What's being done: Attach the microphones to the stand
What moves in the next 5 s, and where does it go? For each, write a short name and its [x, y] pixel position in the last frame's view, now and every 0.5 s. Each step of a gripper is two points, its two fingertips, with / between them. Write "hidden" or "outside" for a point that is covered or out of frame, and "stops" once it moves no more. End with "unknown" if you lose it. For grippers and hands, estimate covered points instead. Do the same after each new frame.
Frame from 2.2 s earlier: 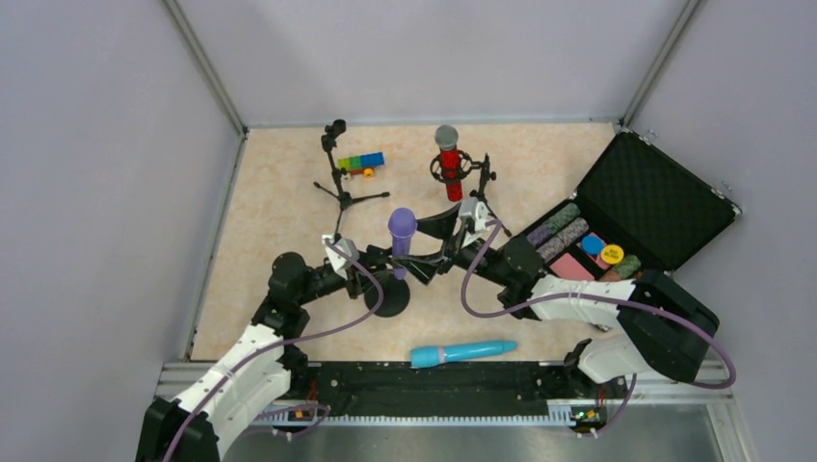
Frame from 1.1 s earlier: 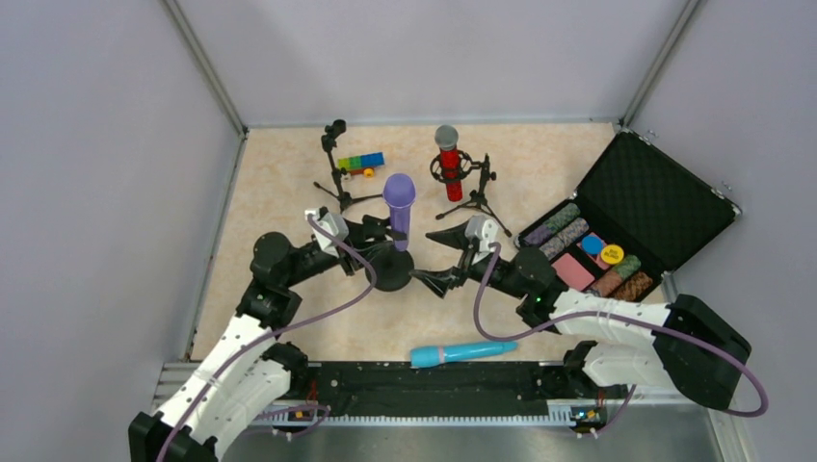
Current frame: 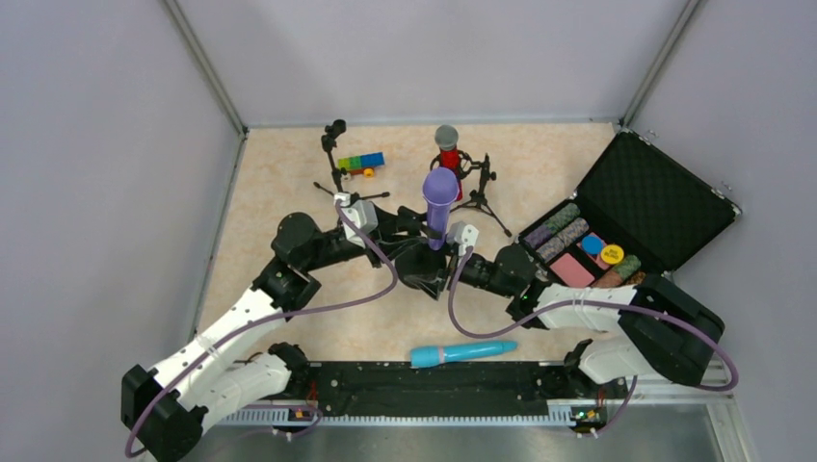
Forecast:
purple microphone: [439, 204] [443, 195] [444, 188] [447, 183] [449, 182] [449, 178] [448, 173] [448, 163] [423, 141] [421, 131] [426, 125]
black round-base microphone stand: [417, 251] [418, 248] [419, 245] [419, 244] [420, 244] [418, 239] [417, 233] [415, 228] [401, 215] [402, 207] [407, 200]
robot's left gripper: [422, 224]/[425, 234] [422, 218]/[426, 229] [421, 213]/[425, 224] [421, 207]/[426, 218] [423, 205]/[427, 217] [419, 196]/[424, 207] [420, 197]/[425, 208] [421, 191]/[427, 200] [401, 175]/[408, 181] [400, 168]/[407, 173] [411, 150]/[418, 156]
robot's right gripper: [405, 274]/[417, 245] [406, 271]/[420, 242] [405, 270]/[419, 241] [406, 272]/[420, 244] [406, 272]/[421, 243] [413, 271]/[430, 238] [427, 277]/[445, 242] [433, 292]/[450, 259] stops

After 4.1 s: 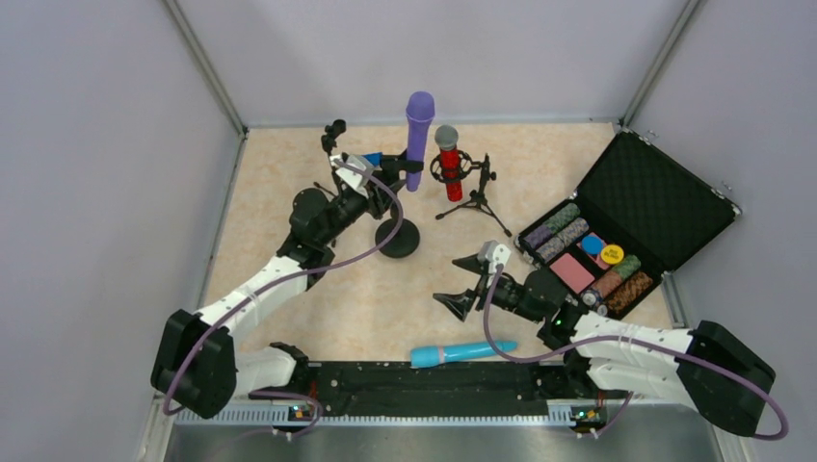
purple microphone: [417, 137] [422, 130] [427, 124] stops
black round-base microphone stand: [398, 212] [403, 206] [408, 199] stops
robot's left gripper: [397, 172]/[405, 178] [402, 165]/[409, 170] [412, 150]/[419, 156] [411, 152]/[418, 157] [410, 152]/[418, 158] [398, 141]/[422, 161] [388, 147]/[416, 176] [353, 130]/[391, 157] [324, 118]/[366, 134] [311, 115]/[350, 124] [320, 129]/[346, 135]

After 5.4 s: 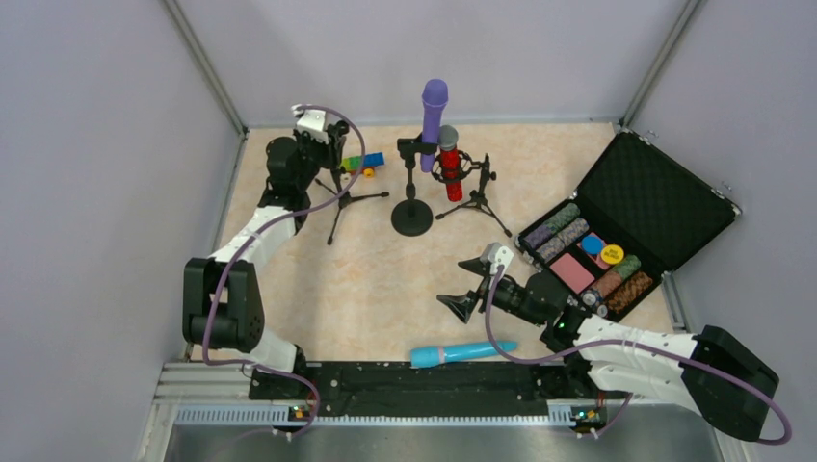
black tripod microphone stand with clip: [341, 179] [343, 191] [356, 211] [370, 230] [383, 250] stops
robot's left gripper: [329, 132]/[343, 136] [329, 142]/[343, 148] [329, 171]/[343, 178] [356, 192]/[367, 201] [384, 202]/[394, 213] [386, 203]/[396, 214] [378, 195]/[403, 227] [377, 175]/[403, 212] [341, 173]/[377, 207] [332, 229]/[366, 253] [331, 251]/[365, 267]
robot's right gripper: [438, 294]/[457, 263] [437, 295]/[457, 264] [438, 296]/[456, 265] [437, 297]/[456, 266] [437, 298]/[455, 266] [437, 299]/[455, 268] [436, 303]/[453, 272] [435, 305]/[452, 273] [435, 307]/[451, 276] [433, 318]/[444, 284] [439, 334]/[446, 300]

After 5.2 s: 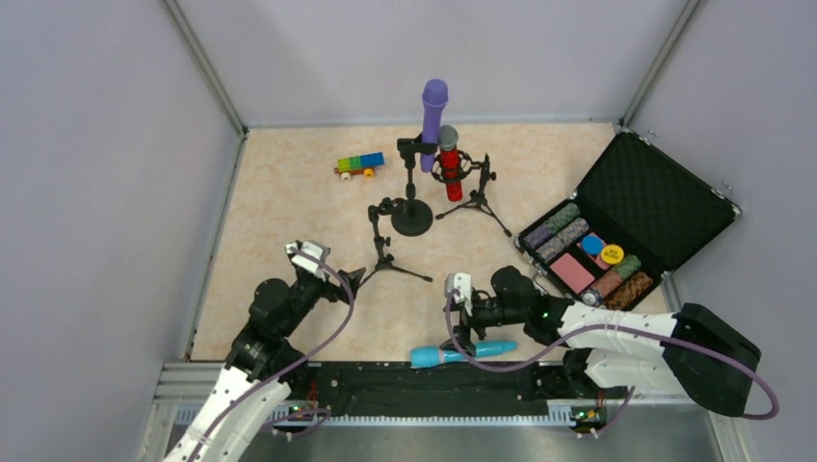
light blue microphone: [460, 354] [460, 354] [461, 337] [468, 318] [474, 314] [476, 312] [473, 313] [467, 312] [467, 309] [473, 298] [477, 279]
robot's right gripper: [440, 346]/[443, 311] [437, 359]/[435, 324] [432, 340]/[438, 310] [426, 305]/[435, 291] [435, 294]/[448, 281] [435, 300]/[457, 276] [456, 314]/[477, 292] [455, 306]/[460, 300] [454, 308]/[460, 299] [459, 292]/[467, 284] [464, 278]/[472, 270]

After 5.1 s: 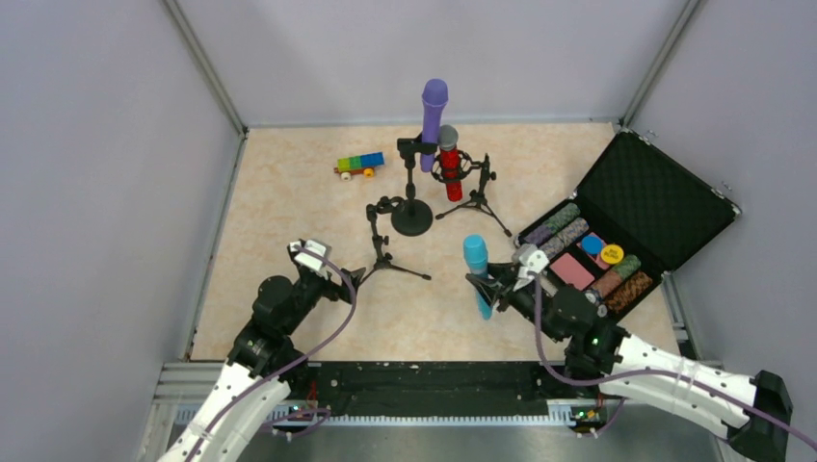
light blue microphone: [479, 274] [491, 260] [462, 272] [427, 276] [412, 254] [411, 201] [411, 150] [414, 151] stops
robot's left gripper: [330, 251]/[363, 267] [330, 251]/[364, 267] [330, 245]/[364, 264] [329, 234]/[361, 260] [332, 240]/[360, 269] [329, 244]/[356, 273] stops
robot's right gripper: [470, 271]/[478, 263] [481, 257]/[490, 250] [454, 272]/[461, 263] [416, 287]/[419, 275] [403, 263]/[405, 250] [400, 195]/[405, 183] [398, 150]/[405, 139] [403, 143]/[410, 132] [404, 151]/[411, 142] [404, 154]/[410, 145] [401, 158]/[407, 149]

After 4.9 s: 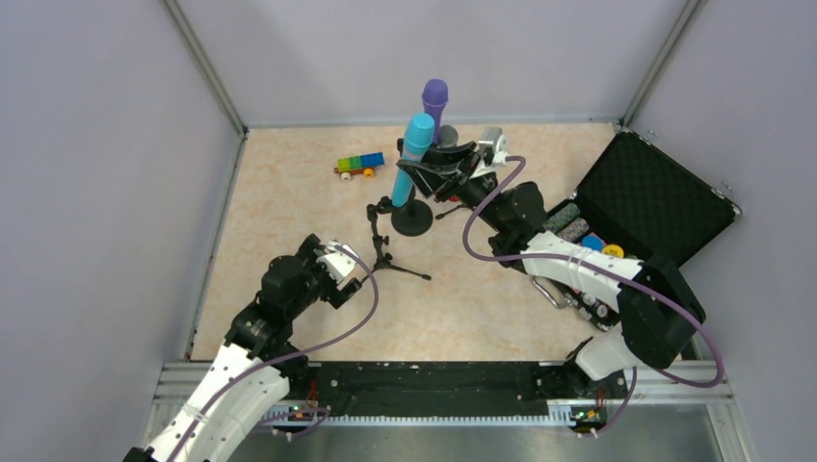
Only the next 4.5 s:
robot's right gripper: [401, 158]/[407, 148] [401, 157]/[408, 148] [396, 160]/[403, 151] [394, 163]/[401, 153] [395, 164]/[402, 155] [396, 166]/[403, 157] [398, 168]/[405, 159] [398, 167]/[405, 158] [389, 218]/[409, 190] [407, 250]/[426, 221]

